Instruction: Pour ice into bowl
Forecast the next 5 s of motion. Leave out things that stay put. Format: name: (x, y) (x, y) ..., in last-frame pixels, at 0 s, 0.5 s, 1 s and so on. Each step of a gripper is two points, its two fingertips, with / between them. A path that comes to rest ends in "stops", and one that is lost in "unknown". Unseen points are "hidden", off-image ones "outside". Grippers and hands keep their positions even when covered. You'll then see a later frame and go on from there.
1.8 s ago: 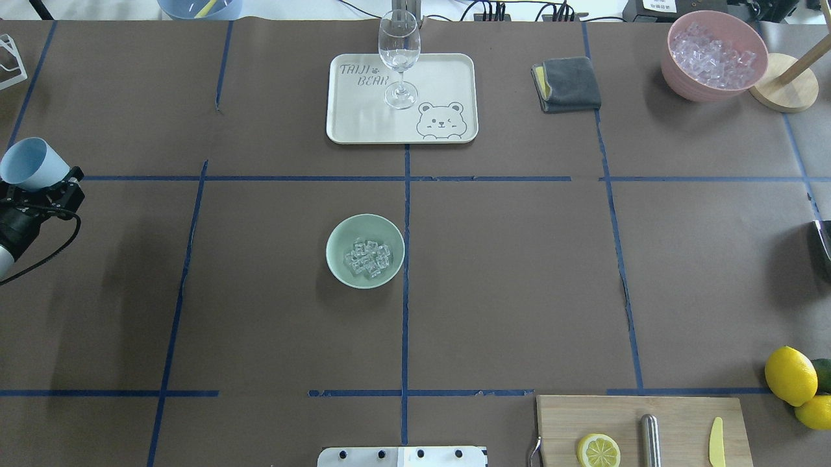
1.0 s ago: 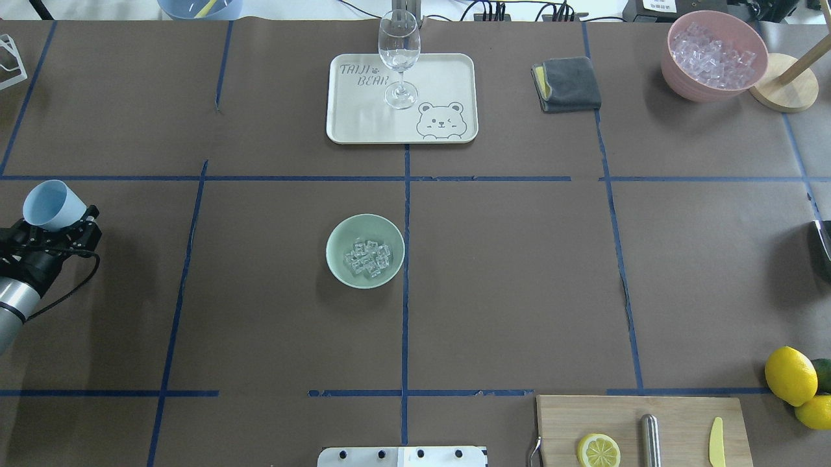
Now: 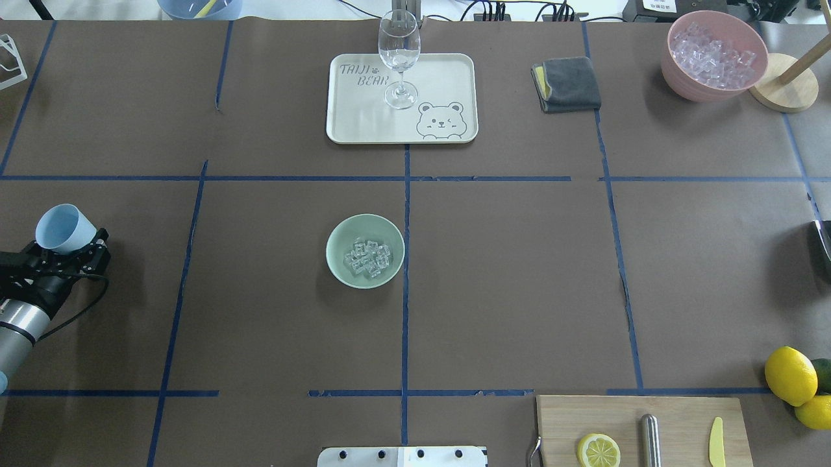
robot's left gripper: (71, 229)/(104, 232) (68, 229)/(104, 232) (51, 222)/(100, 225) (31, 207)/(81, 208) (28, 198)/(79, 208) (16, 159)/(69, 183) outside/(31, 137) outside outside outside outside
robot's right gripper: outside outside outside outside outside outside outside outside outside outside (771, 171)/(820, 160)

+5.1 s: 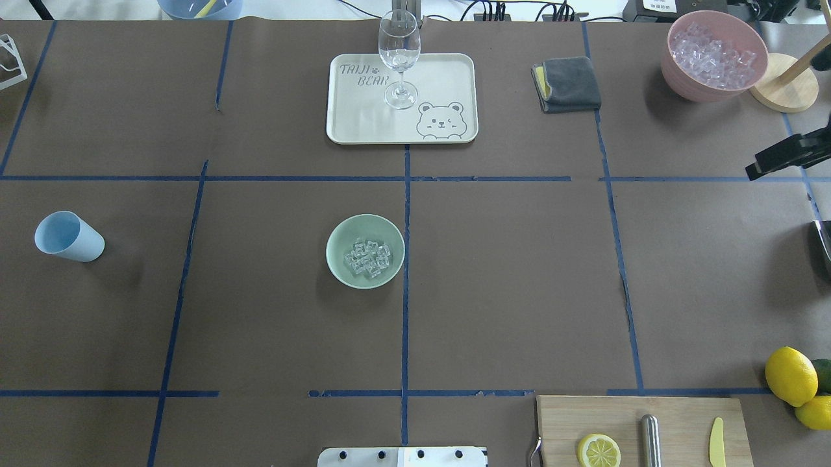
green bowl with ice: (365, 250) (365, 250) (365, 250) (365, 250) (365, 250) (365, 250) (366, 246) (387, 225) (494, 194) (566, 202) (637, 211)
robot's right gripper: (746, 175)/(796, 164) (585, 210)/(637, 204) (454, 242)/(506, 239) (392, 238)/(441, 237) (381, 246)/(420, 245) (388, 250)/(417, 249) (401, 250)/(404, 250) (420, 225)/(423, 225) (538, 189)/(540, 189) (692, 190)/(694, 189) (751, 221)/(753, 220)

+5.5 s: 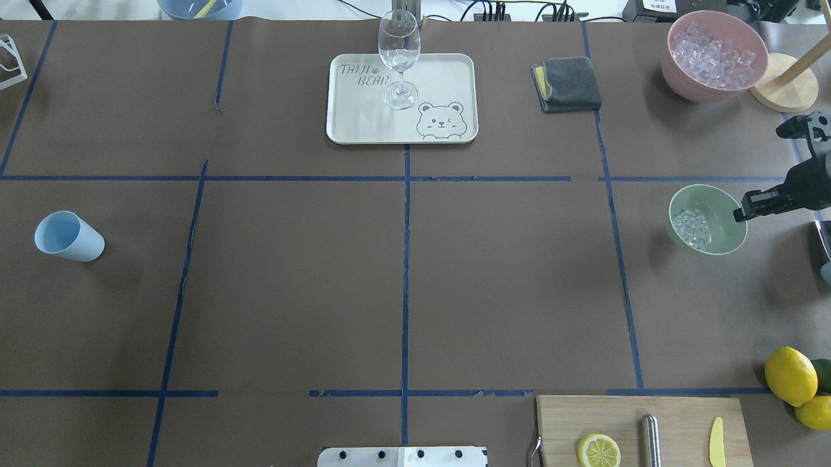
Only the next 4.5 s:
green bowl with ice: (706, 219) (701, 223) (696, 227) stops
robot's right gripper: (737, 217)/(739, 217) (727, 223)/(728, 223) (717, 225)/(728, 224) (742, 204)/(778, 201) outside outside outside outside outside outside

